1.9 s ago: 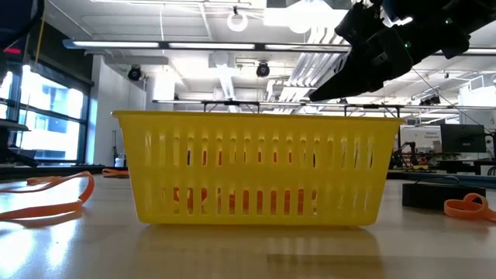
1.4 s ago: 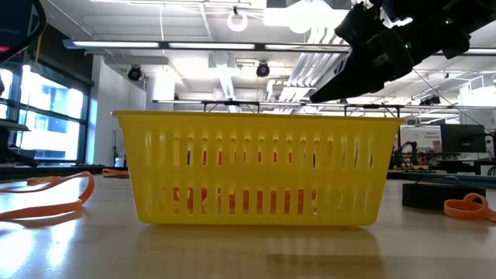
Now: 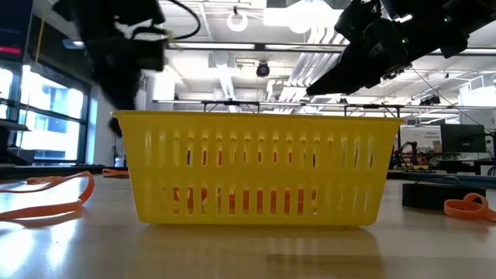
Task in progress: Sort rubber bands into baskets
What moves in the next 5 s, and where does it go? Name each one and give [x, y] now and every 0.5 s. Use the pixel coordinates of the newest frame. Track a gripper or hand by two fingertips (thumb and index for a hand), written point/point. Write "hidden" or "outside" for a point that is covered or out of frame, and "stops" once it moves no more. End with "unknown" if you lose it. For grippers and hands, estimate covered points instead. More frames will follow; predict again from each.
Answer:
human hand: outside outside outside outside [15, 48]/[20, 31] [42, 56]/[35, 27] outside outside outside outside outside
robot's left gripper: [139, 125]/[139, 125] [197, 105]/[197, 105] [230, 125]/[230, 125] [241, 147]/[241, 147] [241, 153]/[241, 153] [239, 152]/[240, 153] [250, 136]/[250, 136] [265, 127]/[265, 127] [277, 120]/[277, 120] [249, 104]/[249, 104] [224, 94]/[224, 94]
robot's right gripper: [307, 92]/[307, 92] [304, 86]/[304, 86] [305, 89]/[305, 89] [305, 91]/[305, 91] [305, 91]/[305, 91] [305, 91]/[305, 91] [306, 94]/[306, 94] [309, 98]/[309, 98] [315, 111]/[315, 111] [312, 105]/[312, 105] [312, 105]/[312, 105]

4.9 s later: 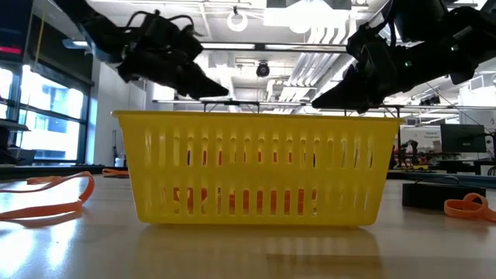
robot's left gripper: [228, 93]/[228, 93] [217, 96]/[217, 96] [217, 97]/[217, 97] [217, 97]/[217, 97] [216, 99]/[216, 99] [216, 100]/[216, 100] [216, 100]/[216, 100] [215, 103]/[215, 103] [215, 103]/[215, 103] [213, 96]/[213, 96] [203, 102]/[203, 102]
robot's right gripper: [312, 105]/[312, 105] [314, 109]/[314, 109] [331, 132]/[331, 135] [400, 122]/[393, 128] outside/[490, 104] outside outside outside outside [480, 135]/[480, 135] outside

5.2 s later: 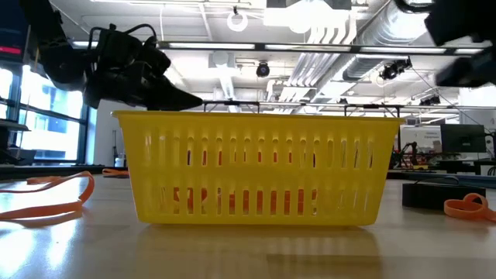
robot's left gripper: [203, 102]/[203, 102] [203, 102]/[203, 102] [203, 102]/[203, 102] [203, 103]/[203, 103] [203, 104]/[203, 104] [204, 104]/[204, 104] [204, 105]/[204, 105] [204, 105]/[204, 105] [204, 105]/[204, 105] [204, 107]/[204, 107] [204, 112]/[204, 112]
robot's right gripper: outside outside outside [492, 190]/[492, 190] [286, 133]/[286, 133] [259, 120]/[259, 120] [259, 141]/[259, 141] [261, 155]/[262, 155] [260, 154]/[264, 154] [251, 140]/[251, 140] [261, 122]/[261, 122]

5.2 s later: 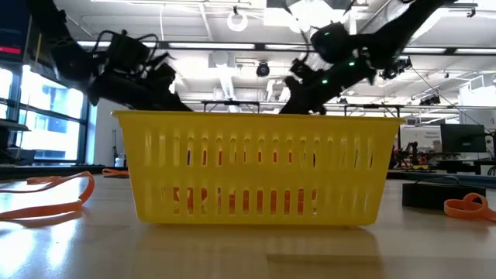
orange rubber band: [121, 173] [121, 173] [121, 173] [121, 173] [121, 173] [121, 173] [119, 173] [126, 170] [158, 141] [181, 116] [193, 90]
robot's left gripper: [202, 120]/[202, 120] [165, 140]/[165, 140] [135, 144]/[135, 144] [131, 156]/[135, 158] [128, 169]/[132, 172] [122, 171]/[127, 173] [122, 171]/[122, 172] [138, 161]/[138, 161] [173, 120]/[173, 120] [191, 96]/[191, 96] [189, 57]/[189, 57]
robot's right gripper: [276, 119]/[276, 119] [293, 123]/[293, 123] [292, 121]/[292, 121] stops

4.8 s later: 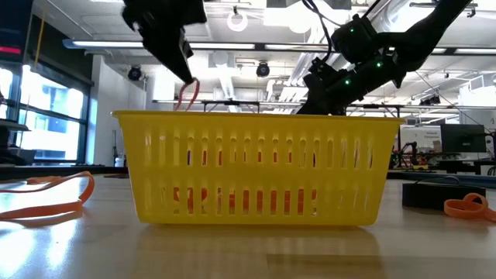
orange rubber band: [185, 105] [206, 69] [226, 33] [232, 65] [223, 119] [226, 160] hidden hidden hidden hidden hidden
robot's left gripper: [190, 82]/[190, 82] outside [210, 5]/[210, 5] [211, 42]/[211, 42] [198, 95]/[198, 95] [213, 131]/[213, 131] [224, 135]/[219, 135] [242, 135]/[216, 136] [221, 60]/[218, 59] [208, 78]/[208, 78] [194, 102]/[194, 102]
robot's right gripper: [291, 122]/[291, 122] [286, 119]/[286, 119] [286, 118]/[286, 118] [287, 120]/[287, 120] [288, 122]/[288, 122] [289, 123]/[289, 123] [289, 123]/[289, 123] [289, 123]/[289, 123] [289, 123]/[289, 123] [289, 125]/[289, 125] [293, 132]/[293, 132]

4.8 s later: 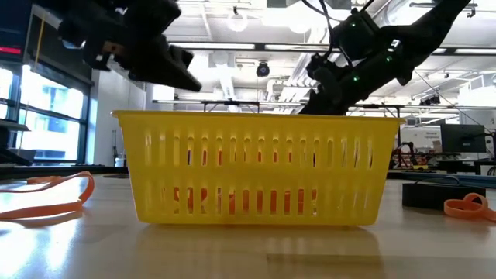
thin black rubber band: [436, 181] [436, 181] [436, 181] [436, 181] [436, 181] [423, 175] [355, 142] [286, 109] hidden hidden hidden
robot's left gripper: [199, 89]/[199, 89] [190, 115]/[190, 115] [194, 111]/[194, 111] [194, 112]/[194, 112] [194, 112]/[194, 112] [191, 111]/[191, 111] [190, 114]/[190, 114] [192, 113]/[192, 113] [194, 108]/[194, 108] stops
robot's right gripper: [289, 127]/[289, 127] [316, 141]/[318, 143] [418, 169]/[421, 169] [431, 171]/[434, 172] [432, 171]/[436, 172] [442, 190]/[445, 189] [365, 141]/[366, 141] [281, 105]/[281, 105] [261, 137]/[261, 137] [264, 159]/[264, 159] [260, 157]/[260, 157]

